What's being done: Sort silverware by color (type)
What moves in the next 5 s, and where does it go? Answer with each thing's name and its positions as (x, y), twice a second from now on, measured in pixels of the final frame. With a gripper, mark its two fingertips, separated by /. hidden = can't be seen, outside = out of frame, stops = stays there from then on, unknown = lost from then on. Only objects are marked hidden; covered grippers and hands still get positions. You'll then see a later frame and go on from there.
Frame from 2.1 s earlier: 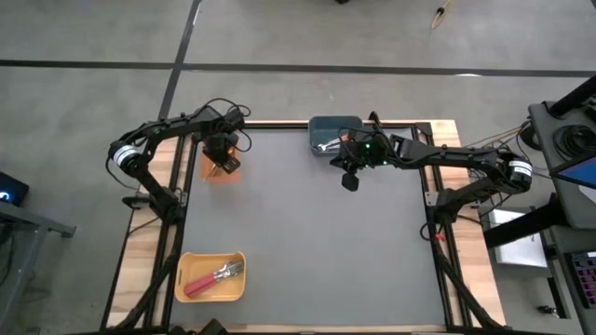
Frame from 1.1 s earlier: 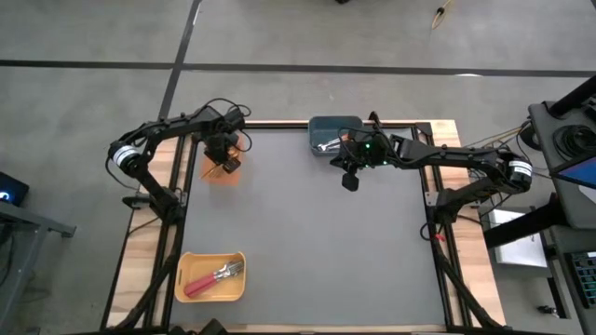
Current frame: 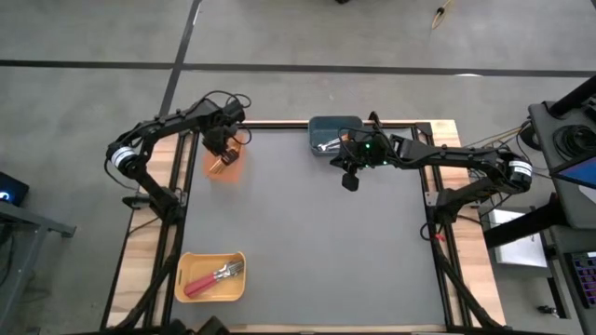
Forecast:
gold utensil: (222, 162) (222, 162) (222, 160) (224, 161) (221, 159) (217, 150) (209, 155) (221, 159) stops
robot's left gripper: (215, 153)/(215, 153) (222, 156)/(224, 158) (221, 159)/(225, 163) (222, 161)/(223, 162) (223, 160)/(223, 160) (219, 149)/(219, 149) (211, 152)/(211, 153) (218, 150)/(221, 152) (257, 185)/(257, 188) (244, 190)/(243, 194) (244, 194)/(243, 197)
robot's right gripper: (329, 163)/(329, 162) (329, 163)/(329, 163) (330, 163)/(330, 163) (330, 163)/(330, 163) (330, 163)/(330, 163) (330, 163)/(330, 163) (330, 163)/(330, 163) (330, 163)/(330, 163) (323, 172)/(323, 172) (327, 183)/(327, 183) (344, 185)/(344, 185)

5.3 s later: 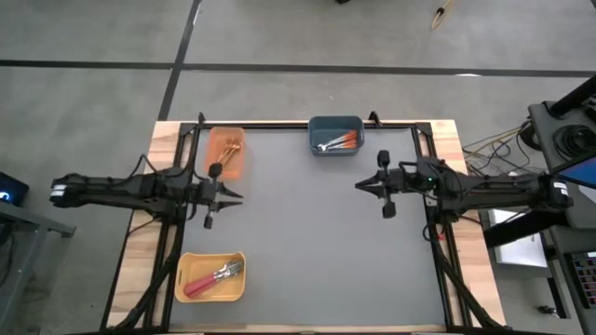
robot's left gripper: (243, 198)/(243, 201) (231, 203)/(230, 205) (230, 213)/(229, 215) (233, 212)/(232, 215) (237, 215)/(236, 218) stops
robot's right gripper: (354, 185)/(354, 185) (371, 188)/(371, 188) (380, 195)/(380, 195) (375, 200)/(375, 200) stops

